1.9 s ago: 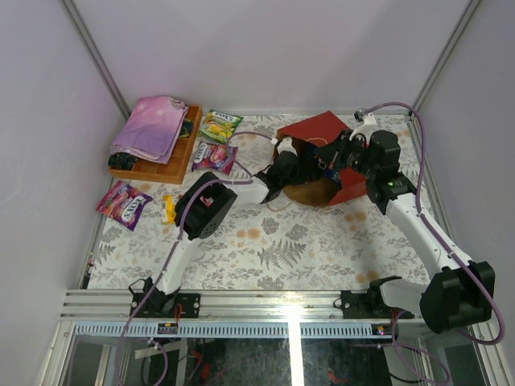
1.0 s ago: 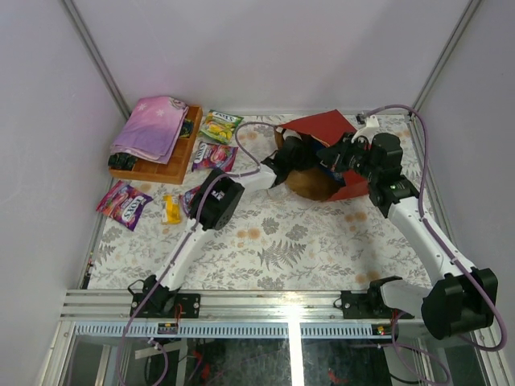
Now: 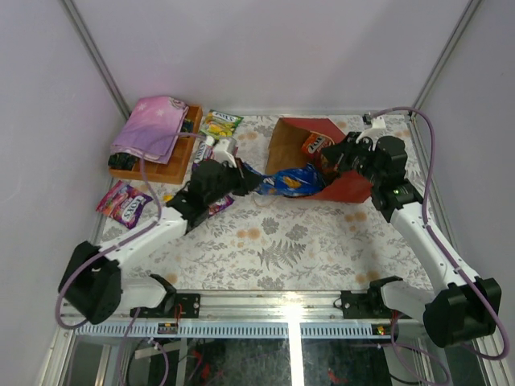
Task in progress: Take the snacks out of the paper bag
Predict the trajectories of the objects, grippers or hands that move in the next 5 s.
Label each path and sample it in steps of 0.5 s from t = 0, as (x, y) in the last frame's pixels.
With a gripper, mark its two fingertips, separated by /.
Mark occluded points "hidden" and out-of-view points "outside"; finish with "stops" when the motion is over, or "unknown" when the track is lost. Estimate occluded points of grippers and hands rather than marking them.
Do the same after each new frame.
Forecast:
red paper bag: (320, 161) (326, 160) (333, 158) stops
blue chip bag: (286, 181) (268, 170) (256, 148) (243, 122) (243, 114) (263, 138) (269, 137) (263, 138) stops
left gripper: (260, 178)/(259, 182) (245, 155)/(243, 159) (235, 122)/(233, 126) (220, 89)/(218, 94) (231, 82)/(228, 87) (250, 112)/(248, 116) (263, 111)/(261, 116) (249, 124)/(259, 139) (259, 154)/(268, 172) (266, 164)/(276, 181) (251, 178)/(264, 178)
right gripper: (322, 150)/(323, 154) (343, 146)/(345, 151) (357, 147)/(358, 152) (360, 149)/(362, 154) (360, 148)/(361, 153) (357, 149)/(358, 154) (354, 150)/(356, 154) (352, 150)/(353, 155) (348, 152)/(349, 156) stops

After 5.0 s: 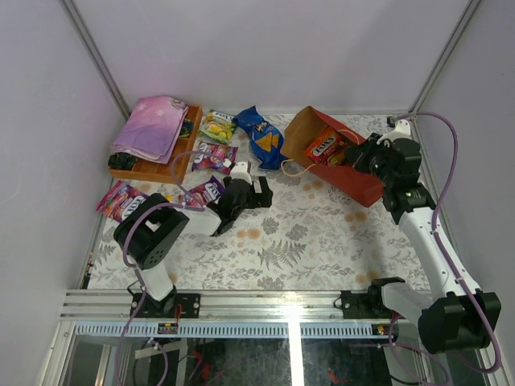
left gripper: (249, 179)/(263, 178) (248, 179)/(262, 178) (247, 179)/(262, 178) (246, 178)/(262, 178) (246, 178)/(263, 177) (246, 178)/(264, 177) (246, 178)/(264, 177) (246, 178)/(264, 177) (235, 177)/(267, 178) stops

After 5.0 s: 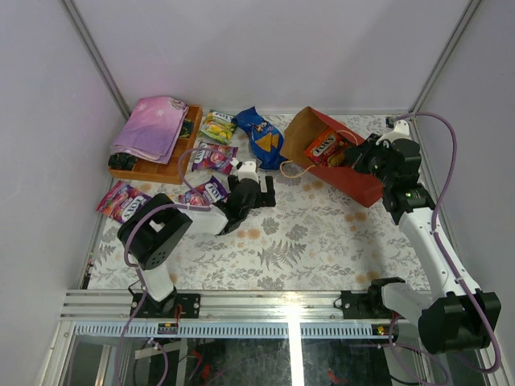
red paper bag: (333, 156) (325, 161) (321, 165) (322, 169) (321, 170) (320, 170) (328, 166) (338, 162) (347, 158) stops
orange Fox's candy packet: (328, 149) (325, 157) (323, 162) hidden hidden hidden hidden hidden hidden hidden hidden
left gripper: (232, 175)/(269, 177) (243, 167)/(271, 173) (251, 166)/(274, 175) (264, 173)/(287, 189) (290, 172)/(309, 190) (301, 171)/(318, 187) (314, 169)/(328, 184) (329, 166)/(339, 181) (340, 164)/(347, 178) (294, 146)/(315, 157) (256, 102)/(282, 116)
right gripper: (344, 152)/(346, 156) (326, 160)/(328, 165) (308, 170)/(310, 174) (296, 173)/(298, 177) (296, 168)/(298, 173) (299, 170)/(302, 177) (310, 170)/(313, 180) (322, 169)/(326, 182) (333, 168)/(337, 184) (351, 152)/(366, 162) (358, 150)/(374, 159)

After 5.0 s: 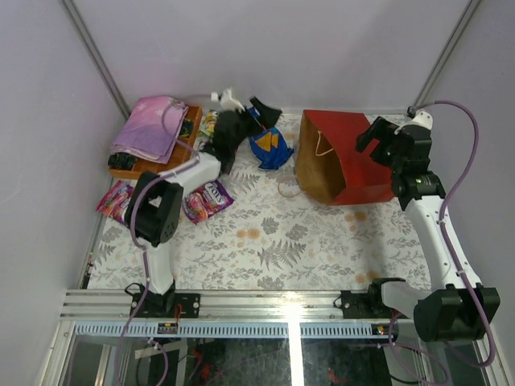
red paper bag: (344, 158) (344, 158) (344, 160) (343, 166) (337, 172) (339, 158) (338, 151) (343, 159) stops
orange Fox's candy packet: hidden hidden hidden (340, 165) hidden (328, 165) (334, 161) (333, 178) stops
left gripper: (253, 99)/(280, 113) (307, 126)/(313, 148) (295, 123)/(300, 140) (284, 140)/(290, 156) (283, 163)/(287, 171) (300, 174)/(304, 179) (308, 178)/(312, 184) (309, 187)/(314, 193) (297, 176)/(309, 175) (285, 176)/(300, 173) (265, 173)/(281, 171)
right gripper: (358, 150)/(374, 159) (357, 175)/(374, 184) (355, 194)/(371, 204) (366, 186)/(378, 204) (370, 179)/(380, 196) (373, 140)/(386, 160) (371, 118)/(387, 136) (376, 182)/(387, 203) (357, 218)/(369, 236) (344, 210)/(357, 227) (339, 199)/(350, 214)

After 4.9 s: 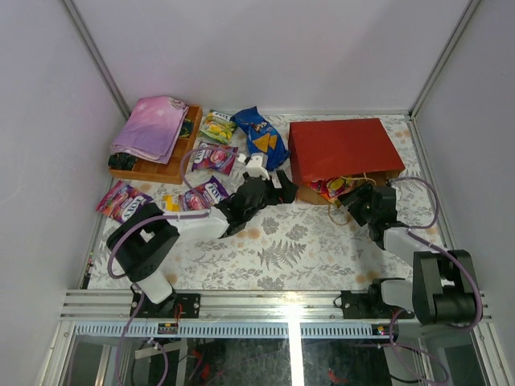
orange Fox's candy packet: (333, 178) (334, 178) (334, 170) (337, 169) (341, 184) (347, 202) (343, 207) (321, 217) (273, 223) (249, 223) (249, 224)
left gripper: (266, 173)/(282, 171) (259, 175)/(276, 173) (245, 175)/(262, 174) (233, 173)/(265, 174) (231, 171)/(268, 172) (235, 167)/(272, 170) (238, 160)/(276, 165) (225, 152)/(253, 152) (224, 160)/(243, 157) (238, 168)/(264, 169) (240, 167)/(273, 170)
right gripper: (339, 199)/(351, 214) (340, 199)/(348, 211) (341, 187)/(348, 197) (346, 180)/(350, 186) (345, 186)/(348, 190) (348, 206)/(351, 210) (346, 214)/(349, 218) (323, 221)/(326, 226) (280, 218)/(285, 231) (290, 220)/(302, 231) (315, 222)/(330, 227)

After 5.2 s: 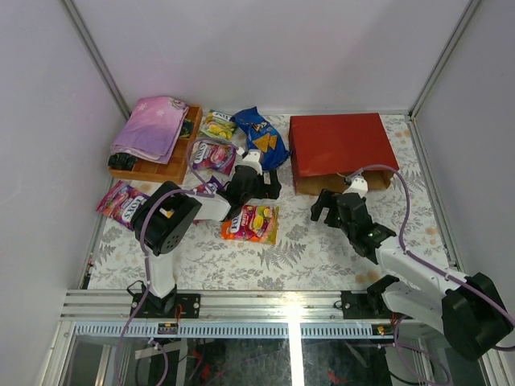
red paper bag: (341, 154) (341, 154) (341, 154) (341, 154) (341, 154) (341, 154) (341, 153) (342, 149) (345, 143) stops
left gripper: (240, 167)/(273, 170) (239, 166)/(273, 169) (238, 166)/(271, 168) (238, 166)/(270, 169) (242, 159)/(277, 163) (241, 150)/(278, 154) (234, 142)/(269, 143) (227, 145)/(257, 144) (227, 150)/(254, 149) stops
right gripper: (314, 220)/(329, 225) (312, 218)/(328, 223) (312, 217)/(327, 222) (312, 216)/(327, 222) (313, 216)/(328, 221) (319, 206)/(333, 215) (331, 184)/(342, 199) (345, 160)/(353, 174) (352, 153)/(355, 168) (352, 155)/(355, 167) (352, 168)/(356, 179)

